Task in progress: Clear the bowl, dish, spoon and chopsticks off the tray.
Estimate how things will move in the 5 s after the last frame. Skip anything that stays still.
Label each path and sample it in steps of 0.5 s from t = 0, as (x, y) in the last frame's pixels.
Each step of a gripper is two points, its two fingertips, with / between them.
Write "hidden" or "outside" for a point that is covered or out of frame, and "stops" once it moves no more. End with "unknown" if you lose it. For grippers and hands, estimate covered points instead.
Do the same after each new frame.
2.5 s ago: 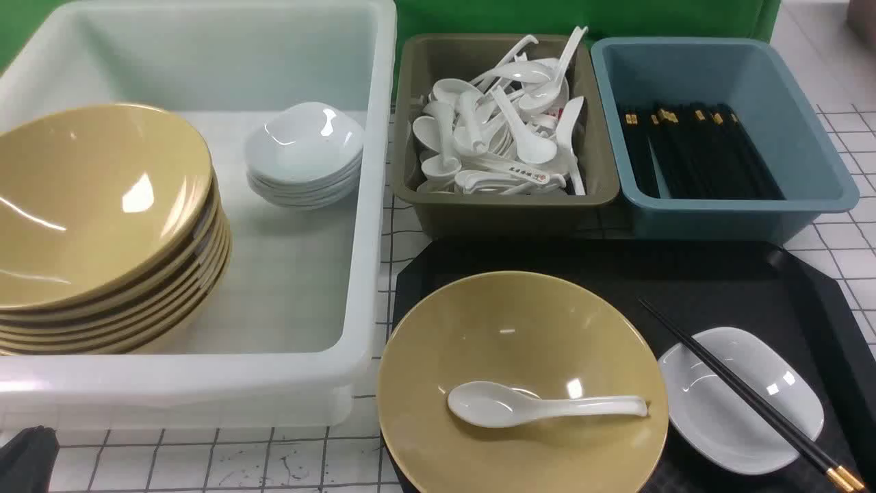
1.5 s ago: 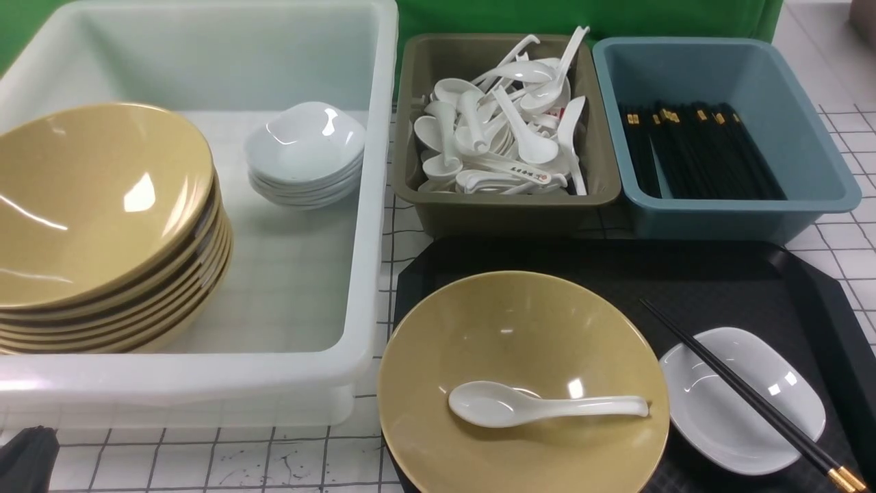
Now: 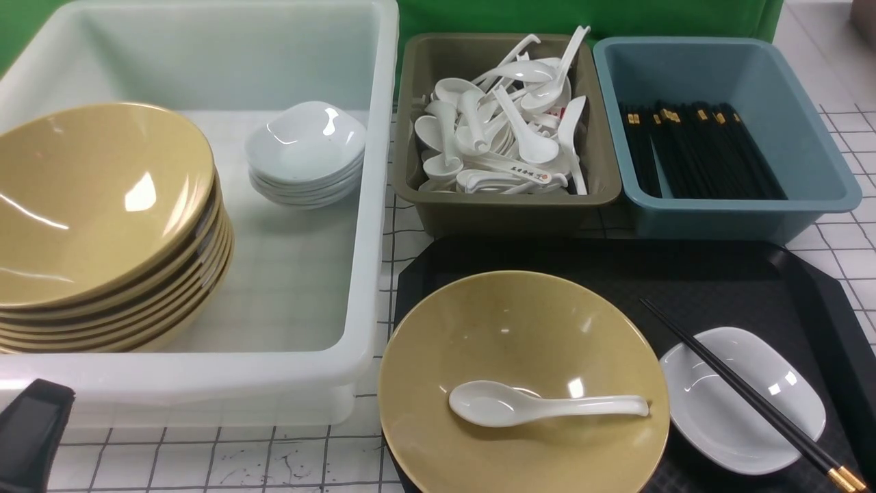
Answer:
black chopsticks with gold ends: (753, 396) (753, 396) (753, 396) (754, 397) (756, 398) (757, 358) (759, 153) (727, 79) (695, 153) stops
robot's left gripper: (57, 397)/(57, 397) (49, 381)/(49, 381) (23, 347)/(25, 347) (273, 361)/(274, 361) (387, 411)/(388, 412) (402, 382)/(402, 383) (530, 151)/(531, 152) (575, 80)/(576, 80) (428, 131)/(429, 132) (270, 358)/(271, 358) (316, 432)/(316, 433)
robot's right gripper: outside outside outside (797, 422)/(813, 412) (726, 416)/(773, 385) (755, 407)/(769, 397) (739, 160)/(757, 154) (711, 82)/(726, 82) (660, 146)/(697, 138) (569, 278)/(588, 241) (569, 421)/(561, 375)

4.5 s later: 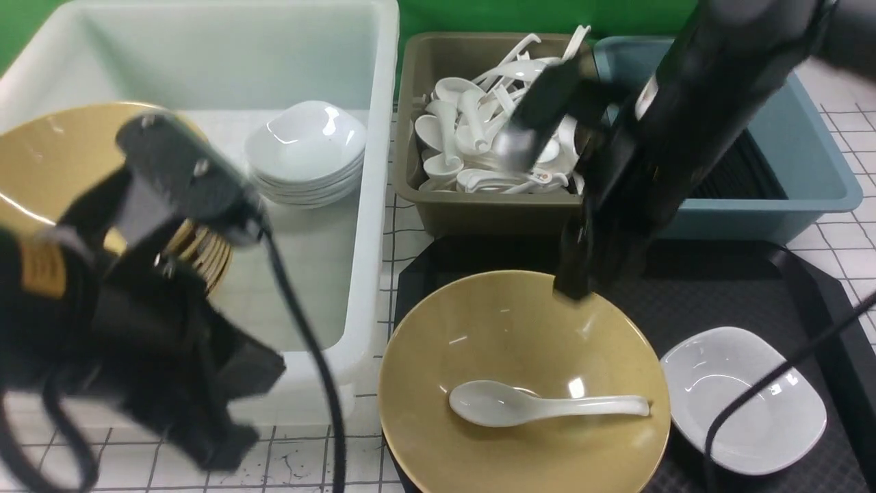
white soup spoon: (542, 405) (536, 394) (531, 382) (546, 212) (554, 100) (543, 136) stops
large tan bowl: (524, 388) (524, 388) (524, 388) (524, 388) (524, 388) (524, 388) (524, 388) (528, 390) (554, 370) (321, 179) (103, 119)
robot's left gripper: (270, 358)/(271, 358) (316, 432)/(316, 433) (330, 421)/(331, 422) (340, 292)/(341, 293) (395, 198)/(396, 199) (401, 227)/(405, 229) (446, 246)/(488, 278) (459, 284)/(490, 317) (498, 314)/(500, 315) (274, 73)/(276, 73) outside
robot's right gripper: (569, 278)/(588, 241) (569, 421)/(561, 375) (566, 424)/(564, 407) (543, 252)/(547, 236) (556, 95)/(569, 87) (528, 97)/(576, 76) (606, 100)/(635, 81) (719, 221)/(729, 211) (695, 190)/(704, 180) (513, 75)/(523, 58) (468, 115)/(476, 98)

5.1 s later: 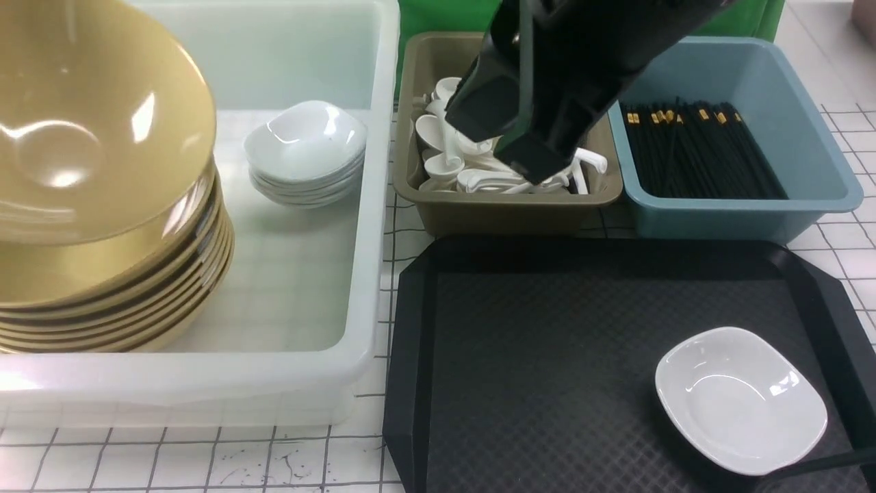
large tan bowl: (63, 115) (73, 190) stops
small white dish: (742, 400) (742, 400) (742, 400) (742, 400) (742, 400) (722, 365) (566, 183) (292, 57) (302, 95) (304, 126) (302, 138)
robot's left gripper: outside outside outside/(79, 77) (452, 260)/(517, 281) (646, 334)/(710, 358) (678, 379)/(690, 385) (513, 101)/(515, 101) (218, 19)/(220, 19) (261, 80)/(263, 80) (246, 107)/(277, 112) outside
robot's right gripper: (462, 124)/(470, 107) (460, 130)/(466, 113) (473, 121)/(481, 104) (707, 221)/(718, 208) outside outside (795, 220)/(807, 207) (529, 207)/(538, 192) (541, 200)/(549, 185) (544, 197)/(552, 182) (558, 181)/(567, 165)

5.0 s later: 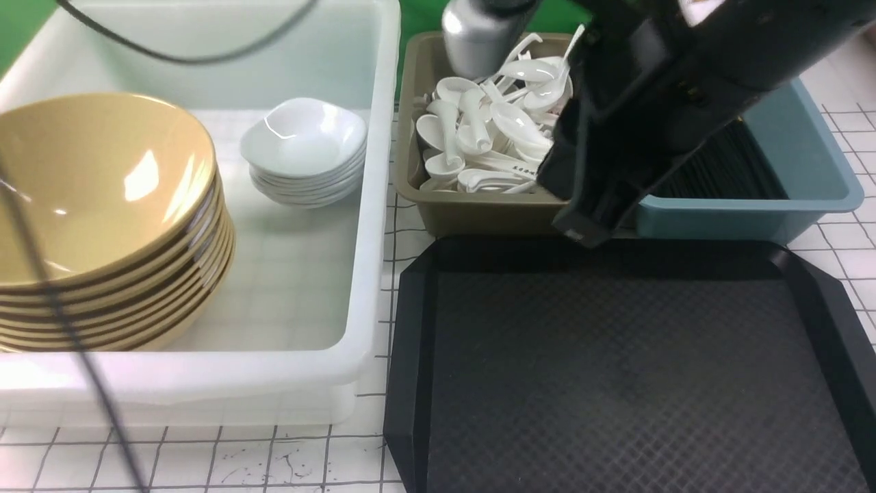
robot's left gripper: outside (102, 106)/(103, 107) (53, 379)/(53, 379) (51, 384)/(52, 384) (53, 389)/(53, 389) (53, 389)/(53, 389) (53, 389)/(53, 389) (53, 389)/(53, 389) (53, 389)/(53, 389) (53, 389)/(53, 389) outside
robot's right gripper: (555, 184)/(564, 168) (653, 205)/(664, 187) (735, 227)/(749, 208) (743, 241)/(757, 220) (743, 236)/(759, 213) outside outside outside stops

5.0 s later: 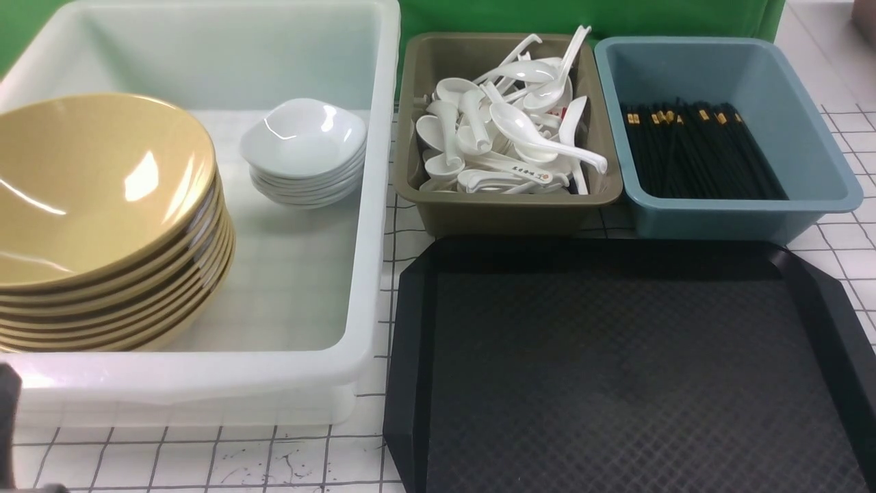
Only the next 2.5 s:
robot's left gripper: outside (51, 444)/(51, 444) stops

